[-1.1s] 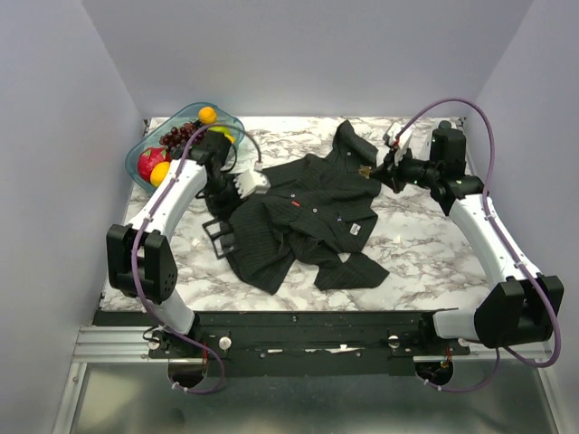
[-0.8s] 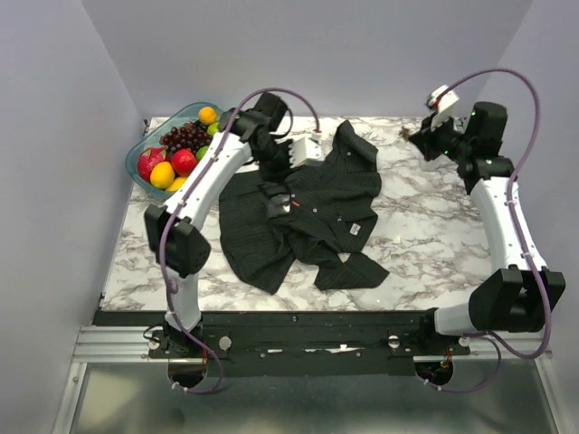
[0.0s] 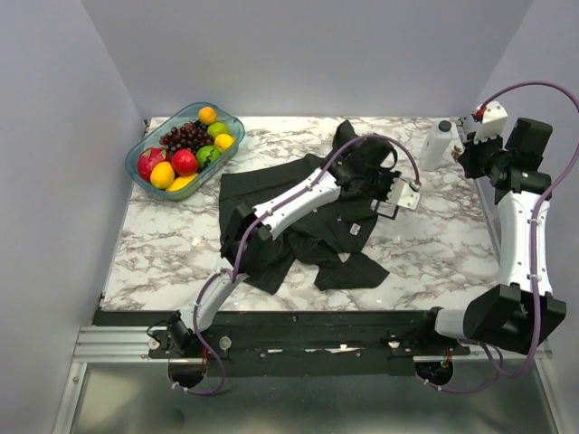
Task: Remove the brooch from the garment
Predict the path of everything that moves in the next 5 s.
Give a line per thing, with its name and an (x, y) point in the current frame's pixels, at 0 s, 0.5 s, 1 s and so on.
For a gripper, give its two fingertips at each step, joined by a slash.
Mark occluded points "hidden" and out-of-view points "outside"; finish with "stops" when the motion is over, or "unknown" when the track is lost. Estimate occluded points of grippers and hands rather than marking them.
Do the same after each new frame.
small gold brooch: (457, 152) (466, 166) (454, 175) (427, 196) (390, 225) (393, 222) hidden hidden hidden hidden hidden
black-framed hinged display box: (388, 203) (401, 229) (393, 231) (394, 231) (394, 230) stops
robot's left gripper: (390, 192)/(390, 193) (405, 218)/(404, 219) (413, 204)/(407, 221) (370, 189)/(372, 218) (284, 171)/(298, 193) (280, 167)/(295, 188) stops
robot's right gripper: (461, 159)/(461, 159) (468, 173)/(468, 173) (463, 179)/(463, 179) (424, 203)/(424, 203) (396, 228)/(396, 228) (399, 222)/(399, 222) (399, 226)/(399, 226) (400, 227)/(400, 227) (403, 225)/(403, 225) stops

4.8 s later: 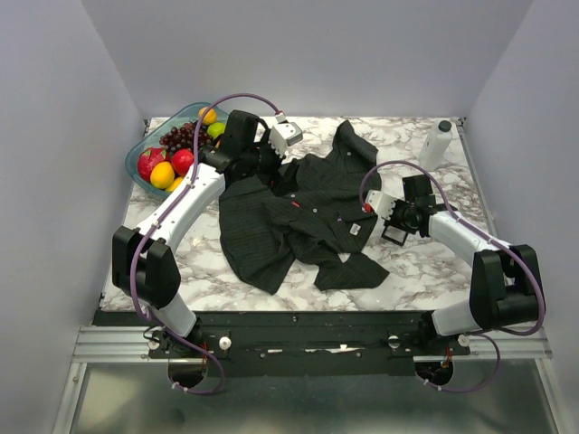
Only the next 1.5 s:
robot's right gripper: (404, 221)/(404, 221) (404, 221)/(404, 221) (403, 233)/(405, 228) (370, 193)/(385, 169)

